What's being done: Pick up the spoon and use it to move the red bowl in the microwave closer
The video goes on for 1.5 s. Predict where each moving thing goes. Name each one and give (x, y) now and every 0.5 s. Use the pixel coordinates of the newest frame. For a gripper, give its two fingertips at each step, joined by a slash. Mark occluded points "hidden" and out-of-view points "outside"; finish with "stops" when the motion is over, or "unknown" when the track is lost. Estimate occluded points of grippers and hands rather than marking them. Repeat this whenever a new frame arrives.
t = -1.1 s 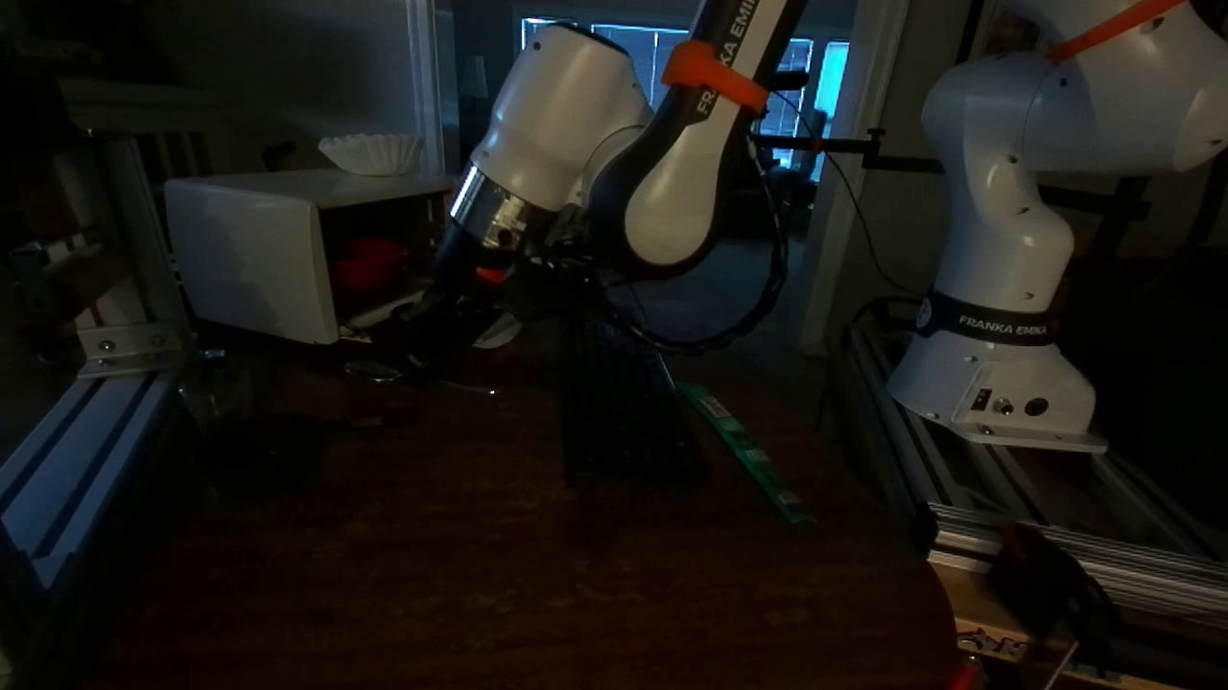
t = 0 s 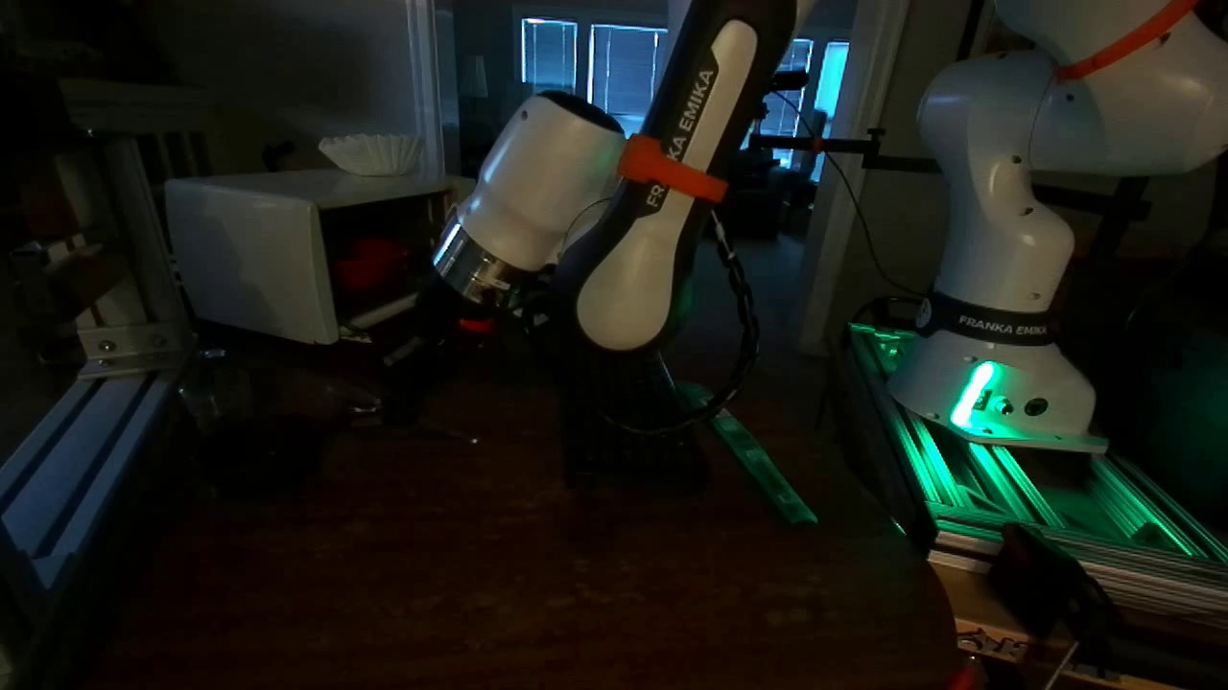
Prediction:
black robot gripper: (384, 418)/(405, 424) (368, 369)/(415, 382) (366, 304)/(432, 320) (393, 217)/(460, 228)

